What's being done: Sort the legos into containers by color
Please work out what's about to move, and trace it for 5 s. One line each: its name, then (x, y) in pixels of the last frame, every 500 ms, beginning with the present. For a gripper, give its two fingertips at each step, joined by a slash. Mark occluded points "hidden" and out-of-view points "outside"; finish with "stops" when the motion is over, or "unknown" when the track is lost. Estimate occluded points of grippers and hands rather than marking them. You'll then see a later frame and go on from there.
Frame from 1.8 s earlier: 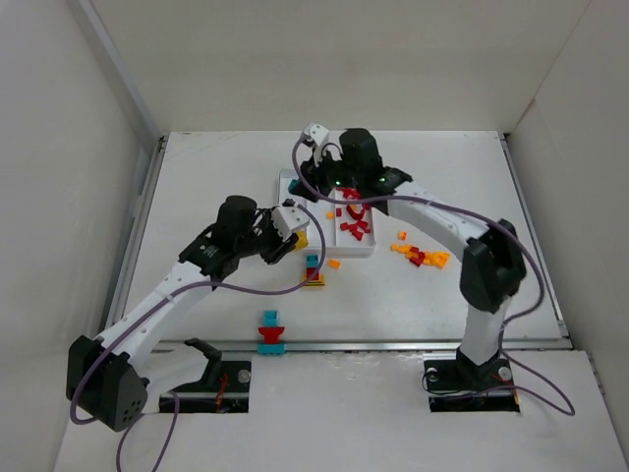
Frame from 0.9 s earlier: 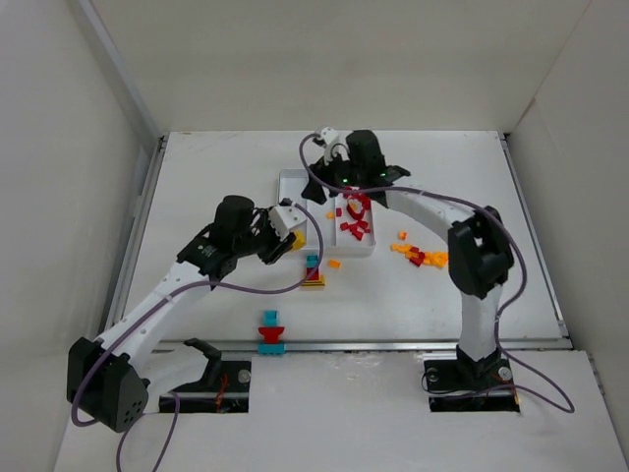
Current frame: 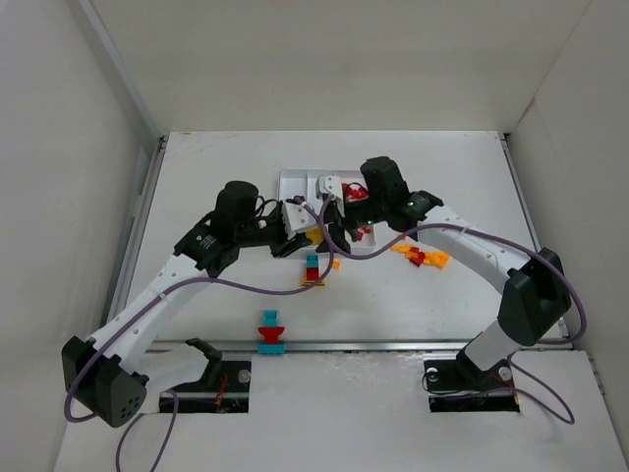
small yellow lego brick: (318, 235) (315, 231) (316, 231) (319, 231) (320, 231) (322, 232) (323, 233) (321, 230) (316, 211) stops
robot's left gripper: (309, 228)/(312, 240) (308, 220)/(316, 246) (307, 220)/(315, 246) (306, 221)/(312, 242) (309, 227)/(313, 241) (310, 232)/(313, 246) (310, 234)/(313, 247) (310, 235)/(313, 248) (294, 240)/(300, 252) (289, 234)/(296, 245) (291, 233)/(298, 244)
robot's right gripper: (314, 249)/(313, 226) (310, 243)/(309, 232) (312, 241)/(312, 230) (314, 240)/(313, 228) (314, 241)/(313, 229) (314, 253)/(312, 224) (315, 248)/(314, 224) (312, 238)/(311, 226) (311, 190)/(318, 185) (311, 209)/(326, 202) (328, 216)/(336, 192)

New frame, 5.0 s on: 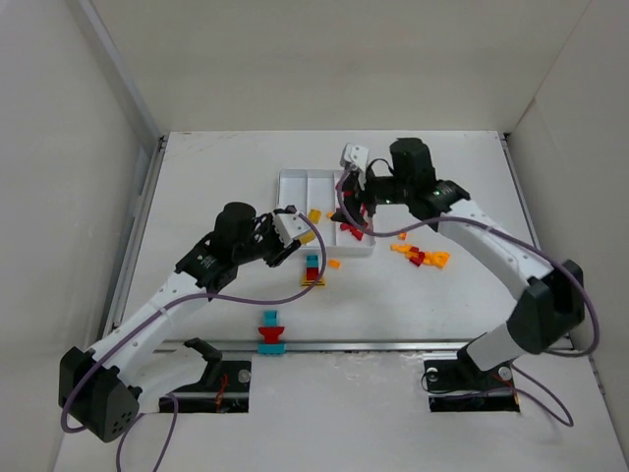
large yellow lego brick: (306, 236) (307, 238) (310, 218) (317, 191) stops
robot's left gripper: (292, 233)/(298, 244) (302, 234)/(306, 247) (293, 218)/(311, 253) (239, 218)/(274, 234) (236, 222)/(271, 237) (228, 236)/(264, 248) (233, 238)/(269, 247) stops
robot's right gripper: (329, 217)/(336, 192) (309, 249)/(307, 232) (304, 233)/(305, 221) (319, 201)/(328, 199) (311, 190)/(336, 186) (387, 159)/(423, 157) (395, 204)/(418, 206) (391, 235)/(410, 239) (399, 235)/(403, 236) (386, 211)/(389, 211) (320, 221)/(322, 220)

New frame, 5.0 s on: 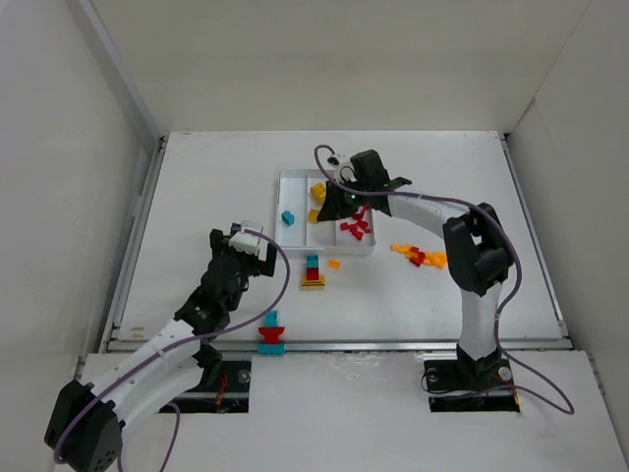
small orange lego piece: (395, 247) (395, 247) (395, 247) (395, 247) (395, 247) (392, 247) (384, 245) (389, 237) (336, 228) (330, 230) (331, 237)
robot's right gripper: (318, 219)/(320, 218) (317, 233)/(324, 232) (328, 209)/(350, 206) (391, 230)/(402, 231) (390, 245)/(402, 247) (389, 247)/(397, 247) (383, 246)/(387, 246) (389, 233)/(393, 233) (332, 223)/(336, 222) (321, 228)/(334, 223) (325, 230)/(340, 223)

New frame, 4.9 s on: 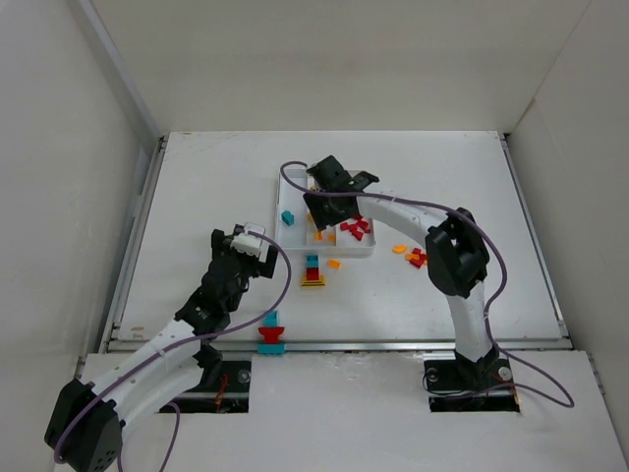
flat orange lego brick: (334, 264) (334, 264) hidden (336, 265) hidden hidden (325, 239) hidden hidden (321, 240) (321, 240)
robot's left gripper: (234, 234)/(270, 245) (231, 233)/(268, 243) (221, 231)/(258, 239) (224, 232)/(261, 241) stops
robot's right gripper: (319, 227)/(336, 220) (337, 265)/(347, 257) (334, 271)/(344, 264) (331, 263)/(333, 261) (323, 251)/(326, 249) (316, 227)/(319, 226) (321, 239)/(324, 238) (313, 231)/(316, 231) (306, 237)/(320, 233) (342, 205)/(359, 203) (385, 245)/(406, 247)

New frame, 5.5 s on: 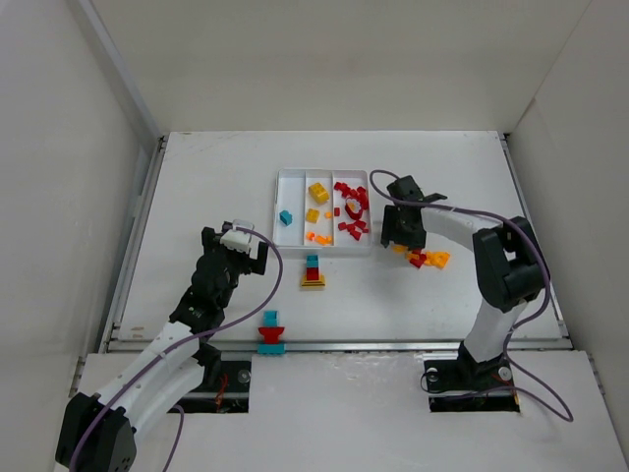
rounded orange lego piece: (399, 249) (394, 248) (384, 242) (353, 219) (331, 229) (326, 228) hidden hidden hidden hidden hidden
red and yellow lego stack: (313, 277) (313, 277) (313, 277) (313, 277) (313, 277) (313, 277) (313, 277) (313, 277) (313, 270) (314, 262) (315, 254)
robot's left gripper: (226, 232)/(262, 242) (226, 232)/(262, 242) (226, 232)/(262, 242) (226, 232)/(262, 242) (226, 232)/(262, 242) (225, 232)/(262, 242) (220, 229)/(258, 237) (221, 229)/(258, 238) (222, 229)/(259, 238) (226, 230)/(263, 240) (269, 226)/(296, 254)
robot's right gripper: (387, 245)/(408, 248) (393, 243)/(400, 244) (393, 242)/(397, 243) (355, 209)/(359, 208) (318, 227)/(330, 223) (311, 217)/(336, 213) (303, 253)/(326, 251) (303, 256)/(322, 255) (307, 261)/(318, 260) (313, 262)/(324, 261) (299, 236)/(307, 229)

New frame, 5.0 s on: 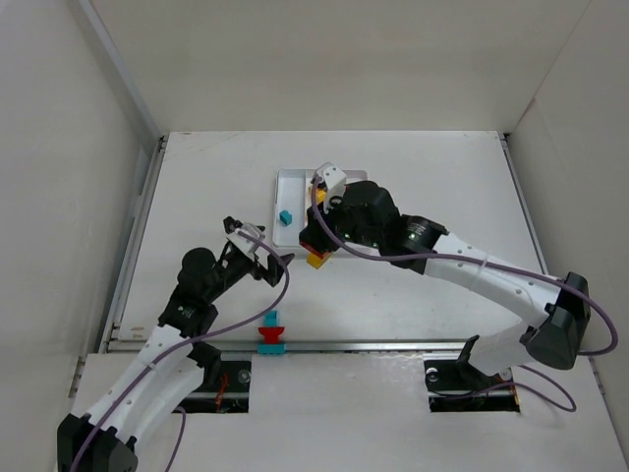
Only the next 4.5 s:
teal lego brick: hidden (306, 241) (306, 247) (306, 248) (303, 240) hidden hidden (290, 202) stops
red and yellow lego stack: (316, 254) (315, 259) (316, 265) (316, 266) (311, 270) (294, 254) (270, 239) (267, 238) (272, 229) (273, 225)
robot's left gripper: (264, 227)/(293, 253) (301, 230)/(311, 272) (307, 243)/(310, 273) (307, 250)/(309, 265) (299, 261)/(303, 272) (279, 253)/(287, 260) (254, 242)/(265, 245) (252, 243)/(263, 246) (256, 233)/(267, 237) (259, 227)/(270, 232)
robot's right gripper: (299, 236)/(308, 228) (298, 244)/(302, 233) (298, 254)/(301, 242) (298, 256)/(301, 244) (297, 245)/(302, 234) (286, 204)/(296, 198) (292, 194)/(300, 193) (280, 197)/(299, 192) (302, 207)/(318, 192) (279, 232)/(293, 213)

